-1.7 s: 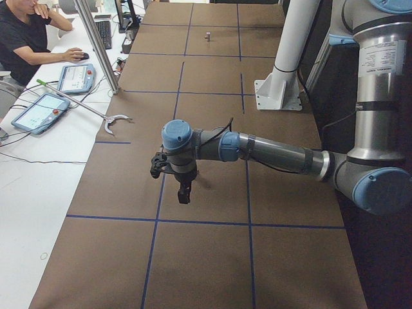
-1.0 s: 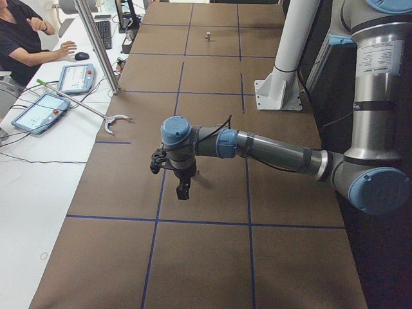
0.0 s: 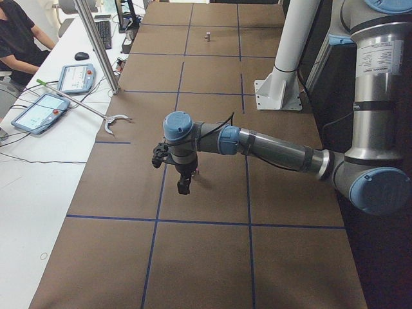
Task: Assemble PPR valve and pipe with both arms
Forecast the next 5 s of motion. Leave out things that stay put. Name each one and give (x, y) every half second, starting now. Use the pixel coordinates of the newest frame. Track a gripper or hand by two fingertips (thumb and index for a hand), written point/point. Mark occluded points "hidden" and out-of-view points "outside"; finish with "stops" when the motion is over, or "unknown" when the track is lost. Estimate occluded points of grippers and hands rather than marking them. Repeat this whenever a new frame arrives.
white and brass PPR valve with red handle: (193, 168) (193, 168) (193, 168) (193, 168) (193, 168) (193, 168) (193, 167) (193, 155) (199, 118) (203, 87) (203, 84)
robot's left gripper: (187, 190)/(193, 170) (190, 175)/(194, 157) (190, 169)/(194, 152) (190, 170)/(194, 154) (190, 170)/(194, 156) (189, 170)/(193, 157) (190, 170)/(193, 159) (189, 156)/(191, 151) (194, 114)/(195, 109) (203, 83)/(203, 79) (202, 78)/(201, 74)

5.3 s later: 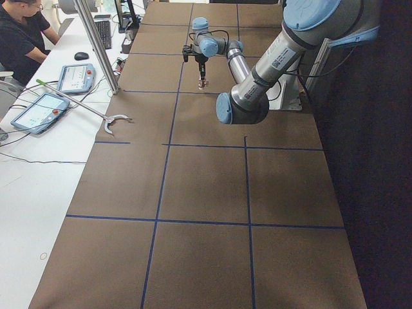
hand on the left: outside outside (47, 21)/(53, 24) (49, 24)/(55, 27) (53, 28)/(59, 32) (49, 24)/(55, 27) (42, 16)/(47, 18) (41, 19)/(43, 20) (40, 22)/(39, 22) (42, 25)/(39, 24) (47, 26)/(43, 25)
hand on the right: outside outside (48, 22)/(51, 23) (50, 25)/(53, 26) (52, 30)/(56, 32) (49, 26)/(50, 26) (42, 19)/(39, 17) (40, 26)/(36, 24) (38, 32)/(32, 32) (38, 35)/(31, 36) (38, 36)/(32, 36)
robot's right gripper: (213, 1)/outside (213, 2)/outside (213, 2)/outside (213, 2)/outside (213, 2)/outside (213, 10)/(210, 6) (212, 24)/(211, 19) (213, 33)/(211, 27) (211, 35)/(209, 29) (209, 36)/(208, 31) (209, 35)/(209, 33)

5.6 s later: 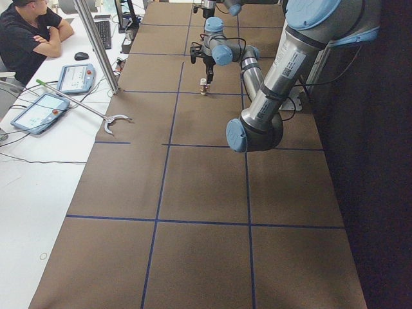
small metal pipe fitting: hidden hidden hidden (203, 70) (203, 72) (202, 74) (202, 76) (202, 77) (203, 78) (203, 78) hidden
robot's left gripper: (209, 83)/(208, 73) (211, 87)/(211, 77) (212, 90)/(211, 79) (213, 90)/(212, 79) (213, 90)/(212, 79) (213, 90)/(212, 79) (213, 90)/(212, 79) (213, 90)/(212, 79) (212, 90)/(211, 79) (207, 95)/(207, 84) (199, 116)/(202, 104)
robot's right gripper: (205, 40)/(205, 39) (206, 56)/(207, 55) (205, 65)/(207, 64) (204, 70)/(205, 69) (204, 73)/(206, 72) (204, 74)/(205, 73) (204, 75)/(206, 73) (204, 75)/(207, 73) (202, 69)/(207, 66) (203, 46)/(208, 43) (205, 26)/(207, 21)

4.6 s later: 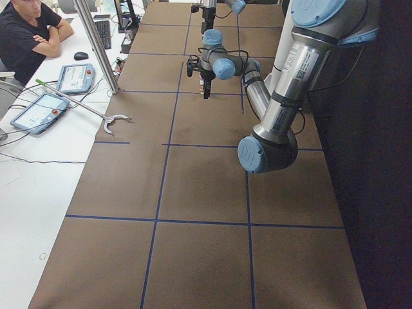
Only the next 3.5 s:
robot's left gripper: (206, 97)/(207, 86) (197, 118)/(201, 107) (183, 136)/(191, 123) (173, 155)/(186, 141) (181, 183)/(192, 164) (192, 201)/(200, 180) (190, 199)/(197, 178) (186, 196)/(195, 176)
robot's right gripper: (204, 43)/(208, 39) (205, 23)/(207, 18) (203, 5)/(203, 0) outside outside stops

